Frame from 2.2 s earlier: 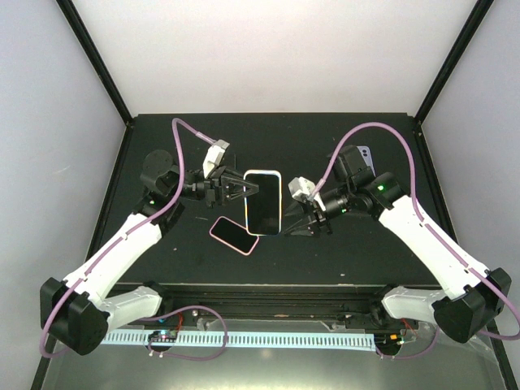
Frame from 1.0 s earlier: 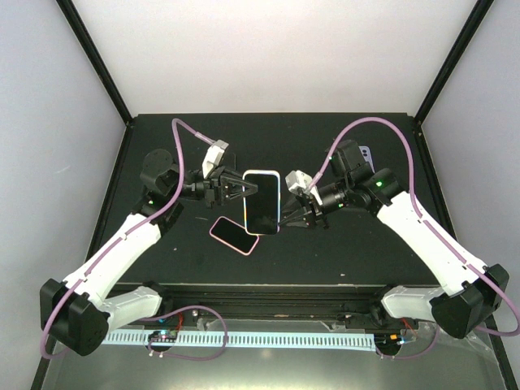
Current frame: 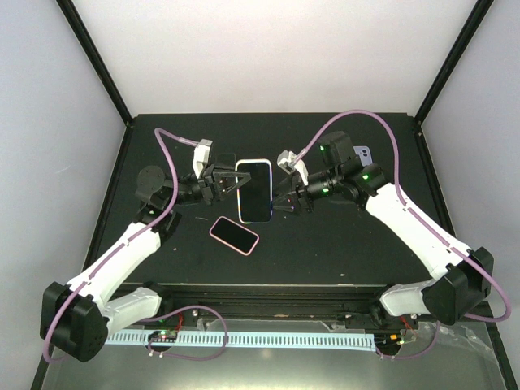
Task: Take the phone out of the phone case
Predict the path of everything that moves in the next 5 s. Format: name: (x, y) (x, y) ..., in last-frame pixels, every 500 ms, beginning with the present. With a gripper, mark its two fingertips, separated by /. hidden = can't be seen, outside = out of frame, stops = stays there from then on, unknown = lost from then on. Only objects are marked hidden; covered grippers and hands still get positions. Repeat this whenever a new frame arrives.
beige phone case: (254, 191) (263, 186) (277, 188) (290, 194) (303, 200) (303, 199) (301, 197) (300, 193) (304, 182) (316, 172) (332, 169)
blue phone: (254, 192) (263, 187) (277, 189) (290, 194) (303, 200) (303, 199) (301, 197) (300, 194) (285, 178) (263, 166) (248, 173)
left gripper: (251, 176)/(249, 180) (260, 171)/(257, 175) (275, 179)/(274, 184) (288, 195)/(290, 200) (302, 210)/(307, 216) (300, 207)/(305, 211) (295, 205)/(302, 207) (293, 202)/(300, 203) (279, 187)/(284, 189) (257, 177)/(262, 179) (242, 184)/(247, 185)
right gripper: (271, 194)/(271, 204) (278, 191)/(279, 198) (290, 195)/(291, 200) (301, 199)/(303, 204) (312, 203)/(315, 208) (312, 202)/(314, 207) (310, 200)/(313, 204) (310, 195)/(312, 200) (314, 186)/(314, 190) (325, 178)/(323, 182) (341, 173)/(340, 177)

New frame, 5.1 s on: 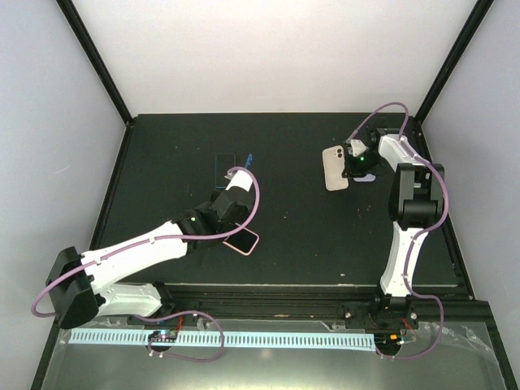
blue phone: (245, 174) (251, 176) (256, 176) (255, 172) (250, 169) (246, 168) stops
left gripper: (240, 184)/(245, 186) (245, 185)/(250, 187) (252, 183)/(257, 186) (255, 180)/(260, 182) (253, 178)/(258, 178) (250, 177)/(255, 176) (249, 184)/(256, 181) (245, 203)/(254, 203) (233, 217)/(237, 231) (228, 219)/(227, 242) (228, 213)/(227, 235)
right gripper: (344, 172)/(342, 176) (349, 166)/(349, 172) (346, 168)/(352, 177) (338, 178)/(350, 189) (335, 182)/(351, 194) (335, 182)/(350, 194) (335, 182)/(351, 194) (338, 180)/(353, 194) (330, 197)/(347, 210) (313, 223)/(330, 232) (295, 230)/(312, 238)

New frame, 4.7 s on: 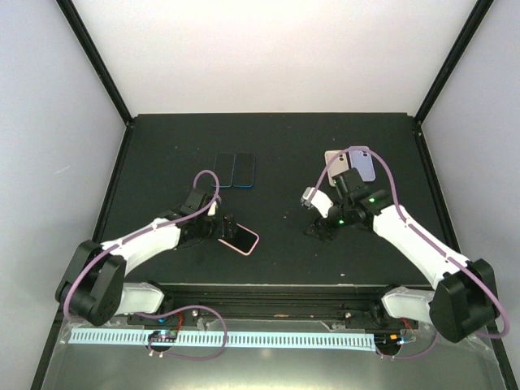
pink phone case: (234, 236) (234, 236) (234, 236) (259, 233) (259, 234) (258, 234) (258, 234) (259, 234) (260, 234) (266, 226) (258, 204)
blue phone: (234, 236) (234, 236) (234, 236) (259, 233) (259, 234) (258, 234) (258, 234) (259, 234) (260, 234) (266, 226) (258, 204)
left gripper: (232, 217)/(230, 240) (224, 210)/(225, 231) (227, 216)/(226, 235) (247, 222)/(247, 243) (229, 215)/(228, 237) (222, 214)/(221, 237) (220, 215)/(219, 238) (218, 214)/(216, 237) (213, 208)/(211, 231) (220, 204)/(220, 225) (241, 198)/(240, 211)
right gripper: (305, 232)/(322, 240) (286, 228)/(304, 236) (278, 231)/(296, 236) (286, 225)/(300, 240) (276, 226)/(280, 245) (268, 224)/(269, 246) (265, 223)/(264, 246) (263, 223)/(263, 246) (263, 223)/(262, 245) (275, 219)/(268, 240) (267, 201)/(257, 216)

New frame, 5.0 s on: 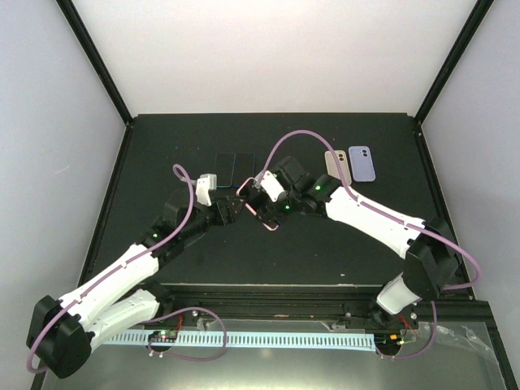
pink phone case: (258, 204) (262, 196) (266, 193) (263, 194) (254, 207) (258, 229) (258, 234) (258, 233) (259, 233) (257, 234) (254, 228)
blue phone: (258, 204) (262, 196) (266, 193) (263, 194) (254, 207) (258, 229) (258, 235) (258, 234) (259, 233) (257, 234) (254, 228)
left gripper: (241, 198)/(240, 211) (252, 194)/(250, 206) (257, 185)/(255, 194) (256, 185)/(253, 194) (250, 199)/(248, 203) (254, 221)/(250, 223) (254, 226)/(250, 228) (254, 224)/(251, 227) (254, 222)/(251, 225) (253, 222)/(250, 226) (249, 219)/(247, 223)
right gripper: (266, 201)/(257, 216) (269, 196)/(259, 211) (272, 194)/(262, 209) (272, 199)/(268, 213) (272, 223)/(288, 238) (277, 238)/(283, 253) (277, 243)/(281, 258) (279, 245)/(281, 258) (281, 247)/(285, 257) (283, 246)/(286, 258) (279, 237)/(280, 259)

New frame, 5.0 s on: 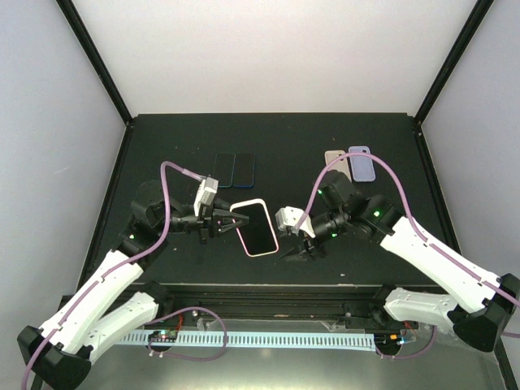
pink phone case: (254, 227) (256, 231) (255, 232) (253, 228) (253, 224) (252, 222) (251, 218) (259, 206) (281, 203) (288, 210) (287, 210)
blue phone: (254, 228) (256, 232) (255, 232) (253, 229) (253, 225) (253, 223) (252, 220) (260, 207) (281, 203) (288, 210) (287, 210)
left gripper: (249, 219)/(247, 223) (251, 222)/(248, 224) (251, 221)/(248, 223) (250, 217)/(247, 220) (249, 213)/(246, 216) (248, 211)/(246, 215) (247, 208)/(244, 211) (252, 194)/(249, 201) (262, 190)/(256, 207) (280, 223)/(288, 227) (281, 219)/(289, 222)
right gripper: (279, 237)/(280, 259) (277, 242)/(278, 254) (275, 245)/(276, 255) (274, 239)/(274, 249) (274, 231)/(274, 242) (275, 223)/(274, 237) (272, 216)/(273, 230) (278, 212)/(279, 219) (291, 213)/(289, 218) (297, 218)/(296, 223) (297, 215)/(295, 220)

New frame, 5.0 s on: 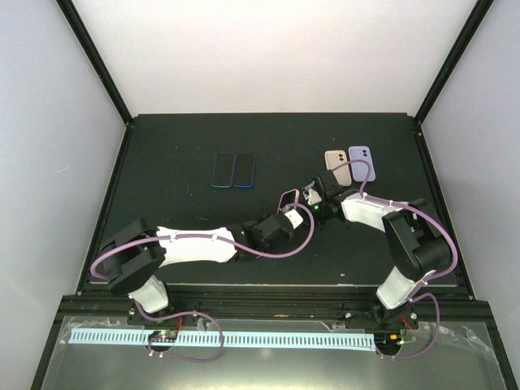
pink phone case: (287, 210) (286, 209) (287, 209) (283, 203) (282, 195) (297, 190) (305, 173) (309, 170) stops
blue phone: (287, 210) (286, 209) (287, 209) (282, 206) (277, 199) (251, 187) (239, 199) (233, 209) (243, 204) (269, 191) (268, 178)
left gripper: (281, 219)/(289, 222) (280, 216)/(288, 219) (280, 216)/(287, 218) (275, 215)/(280, 217) (268, 210)/(274, 212) (242, 202)/(247, 203) (231, 213)/(236, 214) (227, 221)/(232, 223) (237, 214)/(242, 216) (265, 198)/(270, 200) (269, 185)/(274, 186)
right gripper: (297, 215)/(295, 220) (296, 215)/(294, 219) (296, 214)/(295, 219) (294, 211)/(293, 215) (291, 205)/(290, 210) (302, 200)/(300, 204) (312, 180)/(310, 184) (317, 177)/(320, 182) (321, 177)/(335, 187) (339, 179)/(354, 193) (347, 177)/(363, 193)

